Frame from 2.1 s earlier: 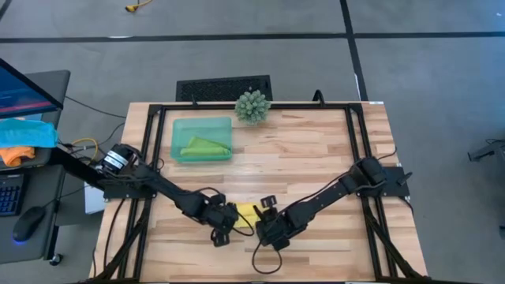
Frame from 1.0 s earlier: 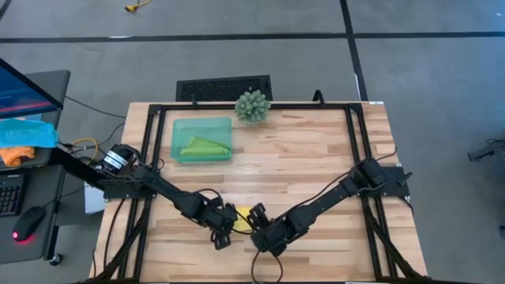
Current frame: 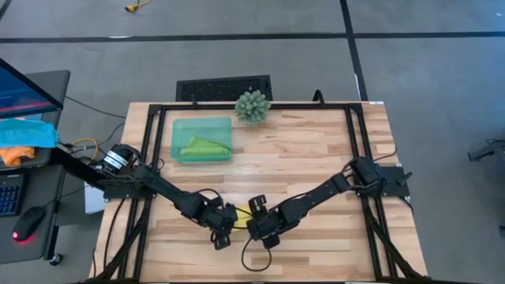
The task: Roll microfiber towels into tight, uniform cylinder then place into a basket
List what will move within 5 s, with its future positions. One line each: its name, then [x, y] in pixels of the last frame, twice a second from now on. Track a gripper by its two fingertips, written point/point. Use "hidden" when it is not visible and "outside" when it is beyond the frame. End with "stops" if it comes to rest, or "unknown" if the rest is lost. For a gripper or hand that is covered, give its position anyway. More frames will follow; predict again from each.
robot's left gripper: [226, 226]/[227, 234] [226, 226]/[227, 234] [226, 226]/[227, 234] [226, 226]/[227, 234] [226, 226]/[227, 233] [224, 226]/[225, 234] [222, 227]/[222, 235] [223, 225]/[223, 233] [220, 213]/[221, 219] [221, 221]/[221, 222] [216, 221]/[216, 222]
robot's right gripper: [256, 222]/[255, 219] [264, 223]/[261, 212] [260, 233]/[256, 222] [256, 231]/[252, 221] [254, 222]/[252, 214] [252, 218]/[252, 216] [252, 218]/[252, 217] [252, 219]/[252, 217] [252, 221]/[252, 219] [250, 224]/[250, 223] [245, 237]/[245, 236]

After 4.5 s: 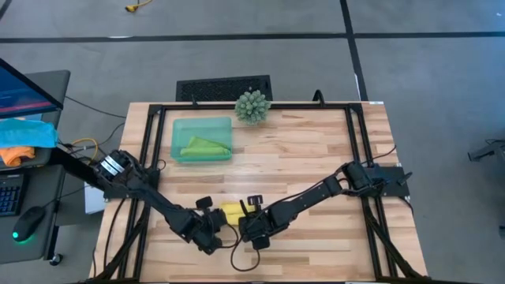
robot's right gripper: [250, 224]/[250, 223] [245, 237]/[245, 236] [244, 238]/[244, 237] [244, 238]/[244, 235] [258, 228]/[259, 221] [239, 239]/[238, 232] [243, 228]/[243, 222] [246, 228]/[246, 225] stops

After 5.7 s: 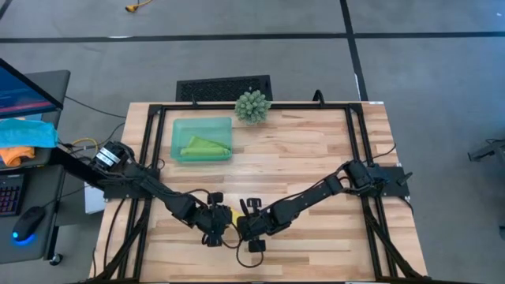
robot's left gripper: [229, 217]/[229, 226] [226, 217]/[226, 225] [224, 224]/[226, 230] [223, 225]/[226, 232] [223, 226]/[225, 232] [223, 226]/[225, 232] [223, 226]/[226, 232] [223, 226]/[226, 232] [224, 226]/[225, 234] [224, 229]/[223, 238] [224, 223]/[224, 231]
robot's right gripper: [247, 228]/[247, 225] [247, 228]/[247, 225] [249, 226]/[248, 220] [262, 213]/[261, 207] [256, 230]/[255, 224] [251, 234]/[249, 228] [249, 235]/[244, 224] [247, 226]/[245, 216] [248, 222]/[248, 220] stops

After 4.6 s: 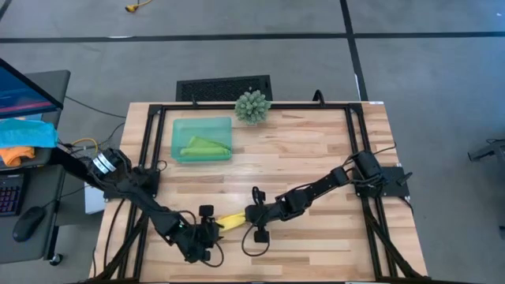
yellow microfiber towel: [234, 221] [233, 218] [233, 218] [234, 217] [234, 216] [227, 204] [218, 179] [208, 144] [209, 139] [209, 133] [209, 128]
robot's left gripper: [224, 228]/[223, 237] [224, 224]/[225, 233] [224, 219]/[225, 227] [222, 214]/[222, 222] [222, 215]/[222, 219] [215, 208]/[215, 208] [206, 186]/[207, 187] [195, 147]/[195, 148] [198, 121]/[198, 122] stops
robot's right gripper: [247, 220]/[247, 218] [247, 221]/[247, 219] [247, 221]/[247, 219] [247, 222]/[247, 220] [247, 222]/[247, 220] [241, 214]/[241, 212] [230, 191]/[230, 189] [218, 148]/[218, 146] [215, 124]/[215, 122] stops

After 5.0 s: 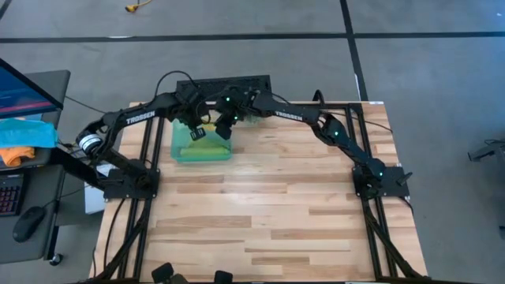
yellow microfiber towel: [209, 128] [209, 132] [209, 133] [209, 132] [208, 131] [208, 131] [208, 132] [208, 132] [205, 132] [200, 133] [200, 133]
robot's left gripper: [197, 122]/[197, 122] [196, 127]/[196, 128] [199, 131]/[199, 132] [196, 130]/[197, 133] [196, 124]/[199, 131] [193, 119]/[197, 126] [195, 134]/[199, 142] [198, 144]/[201, 152] stops
robot's right gripper: [214, 124]/[214, 123] [217, 130]/[217, 129] [219, 134]/[220, 133] [218, 139]/[220, 133] [219, 137]/[221, 131] [234, 143]/[234, 138] [239, 153]/[239, 150] [244, 145]/[245, 144] [236, 138]/[236, 137] [228, 140]/[229, 139] [242, 136]/[242, 135]

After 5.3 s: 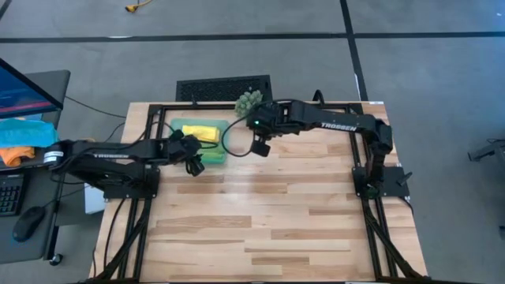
yellow microfiber towel: [200, 133] [198, 133] [203, 144] [206, 153] [206, 157] [205, 158] [204, 158] [196, 166] stops
translucent green basket: [199, 141] [196, 142] [200, 154] [201, 162] [200, 164] [199, 165] [198, 166] [192, 174] stops
green microfiber towel: [200, 151] [198, 152] [199, 164] [199, 172] [199, 175] [198, 175] [197, 176] [196, 185] stops
robot's left gripper: [198, 148]/[203, 155] [197, 153]/[201, 160] [195, 163]/[199, 169] [195, 174]/[200, 180] [194, 159]/[200, 165] [187, 132]/[193, 136] [190, 131]/[196, 135] [174, 141]/[180, 146] [210, 143]/[215, 149] [218, 158]/[221, 166] [199, 158]/[200, 167]
robot's right gripper: [256, 130]/[257, 129] [259, 132]/[260, 131] [262, 128]/[262, 127] [262, 127]/[263, 127] [266, 133]/[266, 132] [264, 144]/[264, 142] [265, 144]/[265, 143] [266, 144]/[266, 143] [276, 146]/[276, 145] [290, 161]/[290, 159] [300, 172]/[300, 170]

